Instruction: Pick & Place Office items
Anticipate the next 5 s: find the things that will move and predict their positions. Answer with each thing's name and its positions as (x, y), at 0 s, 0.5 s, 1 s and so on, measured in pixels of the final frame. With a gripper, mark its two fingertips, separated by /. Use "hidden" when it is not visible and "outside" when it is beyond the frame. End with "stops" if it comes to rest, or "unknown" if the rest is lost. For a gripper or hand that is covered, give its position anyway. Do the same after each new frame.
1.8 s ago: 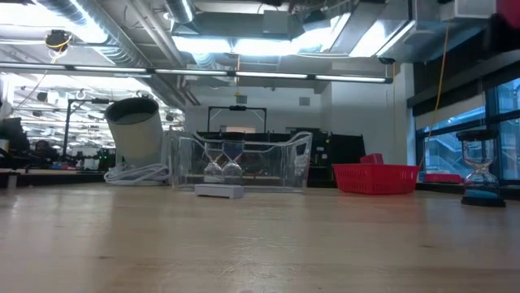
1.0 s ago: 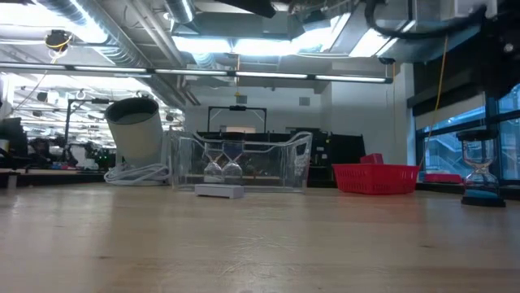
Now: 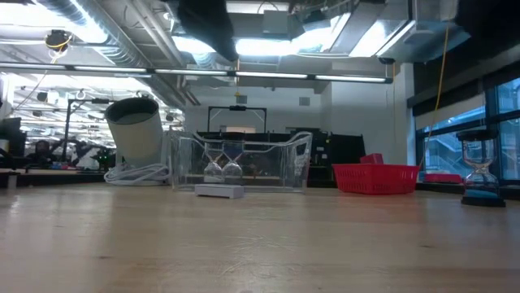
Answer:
small white box: (219, 191) (219, 191) (219, 191) (219, 191) (219, 191) (219, 191) (219, 191) (216, 192) (210, 192) (206, 168) hidden
robot's left gripper: (235, 59)/(229, 37) (213, 69)/(185, 62) (234, 150)/(219, 155) (241, 167)/(231, 168) (231, 175)/(215, 178) (230, 184)/(211, 201) (237, 182)/(222, 201) (225, 198)/(212, 207) (213, 205)/(203, 210) (221, 180)/(218, 179) (260, 52)/(258, 36)
robot's right gripper: outside (375, 33)/(371, 60) outside/(357, 10) outside/(356, 14) outside/(353, 20) outside/(353, 20) outside/(352, 21) outside/(352, 21) outside/(352, 21) outside/(353, 21) outside/(350, 9)

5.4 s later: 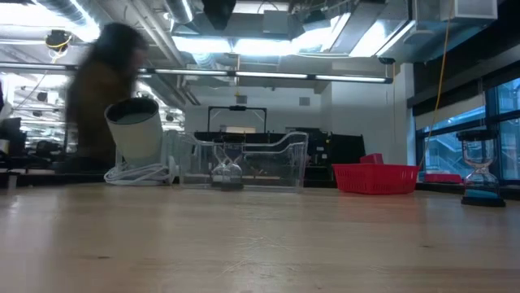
small white box: hidden hidden hidden hidden hidden (282, 16) (321, 53) (374, 106) (383, 112) (424, 71) hidden
robot's left gripper: outside outside outside outside outside outside outside outside outside (233, 13)/outside (232, 22)/outside
robot's right gripper: outside outside outside outside outside outside (342, 57)/(339, 57) (378, 111)/(378, 109) (374, 119)/(375, 118) (416, 65)/(413, 72) outside

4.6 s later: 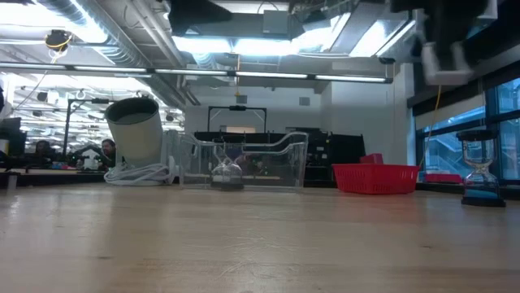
hourglass with blue sand: (480, 168) (480, 168) (480, 168) (480, 168) (480, 168) (480, 168) (480, 168) (480, 168) (480, 168) (481, 168) (449, 143)
robot's right gripper: (438, 58)/(434, 66) outside outside outside outside outside (452, 95)/(443, 107) (440, 114)/(439, 124) (471, 145)/(483, 144) (470, 150)/(476, 150) (473, 147)/(478, 148)

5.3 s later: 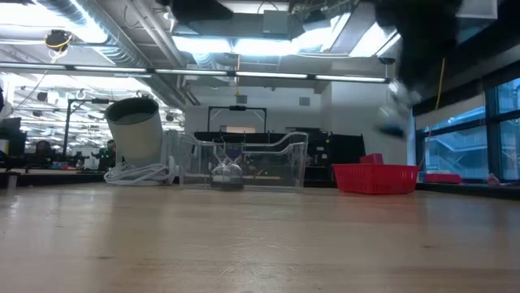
hourglass with blue sand: (400, 106) hidden hidden hidden hidden hidden hidden hidden hidden (264, 56) (258, 104)
robot's left gripper: (233, 16)/outside outside outside outside outside outside outside outside outside (242, 64)/(255, 61) (240, 101)/(252, 91)
robot's right gripper: (403, 87)/(410, 93) outside outside outside outside outside outside outside outside outside outside

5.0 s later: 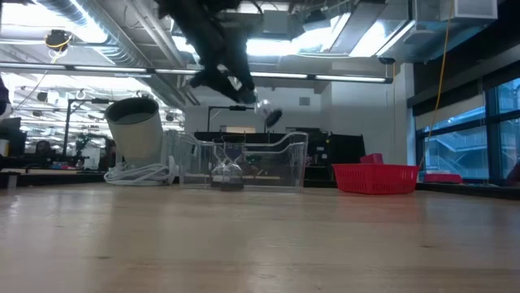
hourglass with blue sand: (258, 104) (259, 134) (256, 153) (251, 155) (255, 161) (269, 175) stops
robot's left gripper: (240, 101)/(252, 91) (246, 126)/(258, 121) (239, 143)/(251, 140) (240, 143)/(251, 140) (241, 143)/(252, 140) (244, 142)/(255, 140) (239, 65)/(246, 62) outside (103, 27)/(108, 19) (140, 44)/(135, 35) (151, 58)/(145, 49)
robot's right gripper: outside outside outside outside outside outside outside (393, 17)/(398, 27) (400, 53)/(408, 62) (387, 48)/(392, 59) (376, 49)/(371, 58)

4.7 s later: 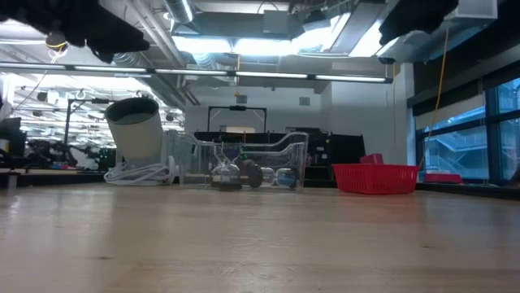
robot's left gripper: (149, 47)/(143, 38) (152, 60)/(148, 52) (153, 66)/(152, 60) (148, 75)/(152, 70) (149, 75)/(152, 70) (150, 74)/(152, 69) (144, 54)/(146, 45) (128, 41)/(131, 31) (119, 50)/(126, 42) (106, 55)/(115, 49) (94, 57)/(105, 52)
robot's right gripper: (381, 36)/(382, 46) (379, 65)/(374, 74) (395, 69)/(387, 81) (402, 93)/(395, 104) (401, 98)/(397, 112) (397, 109)/(403, 121) (400, 110)/(411, 117) (399, 112)/(401, 119) (410, 89)/(401, 103) (402, 58)/(399, 77) (403, 60)/(409, 77)

